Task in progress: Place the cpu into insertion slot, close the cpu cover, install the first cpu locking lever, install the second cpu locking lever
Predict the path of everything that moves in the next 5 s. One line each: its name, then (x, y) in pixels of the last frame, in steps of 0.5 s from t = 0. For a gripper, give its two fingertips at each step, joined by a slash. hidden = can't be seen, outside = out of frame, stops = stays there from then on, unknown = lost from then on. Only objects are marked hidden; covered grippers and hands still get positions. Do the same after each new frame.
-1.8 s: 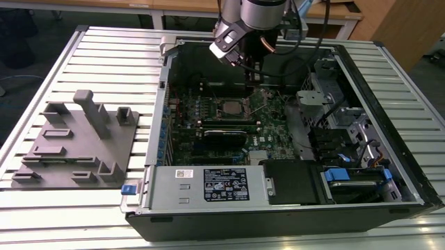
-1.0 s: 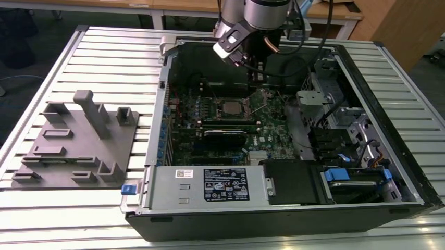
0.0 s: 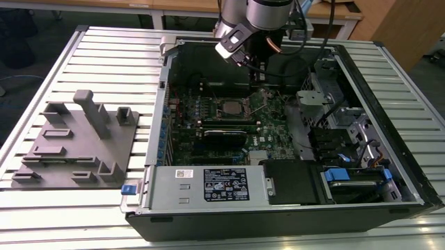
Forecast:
gripper: (253, 92)/(253, 92) (255, 92)/(254, 92) (256, 92)/(256, 92) (257, 92)/(257, 92) (258, 92)/(258, 92) (259, 92)/(259, 92) (260, 92)/(259, 92) (260, 92)/(260, 92) (262, 92)/(262, 92) (263, 92)/(263, 92) (266, 93)/(265, 92)

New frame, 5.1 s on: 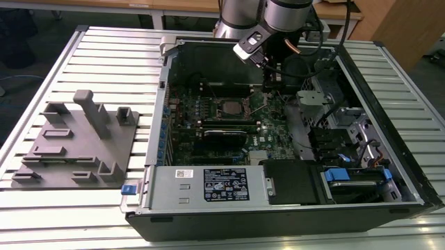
gripper: (266, 93)/(266, 92) (268, 93)/(268, 93) (271, 93)/(271, 93) (273, 93)/(273, 93) (273, 93)/(273, 93) (273, 94)/(272, 94) (273, 95)/(273, 95) (273, 97)/(273, 97) stops

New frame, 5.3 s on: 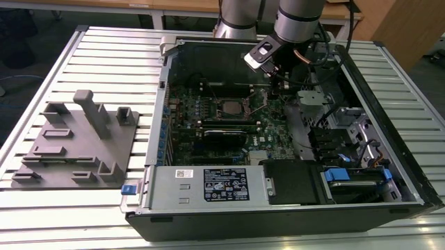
metal cpu locking lever: (259, 106) (258, 105) (254, 104) (251, 103) (248, 103) (246, 103) (244, 103) stops
gripper: (271, 100)/(271, 99) (268, 99)/(268, 99) (264, 99)/(264, 99) (257, 99)/(257, 99) (250, 99)/(250, 99) (247, 99)/(247, 99) (246, 99)/(246, 99) (243, 99)/(243, 99) (243, 99)/(243, 99) (241, 101)/(241, 101) (238, 102)/(238, 102)

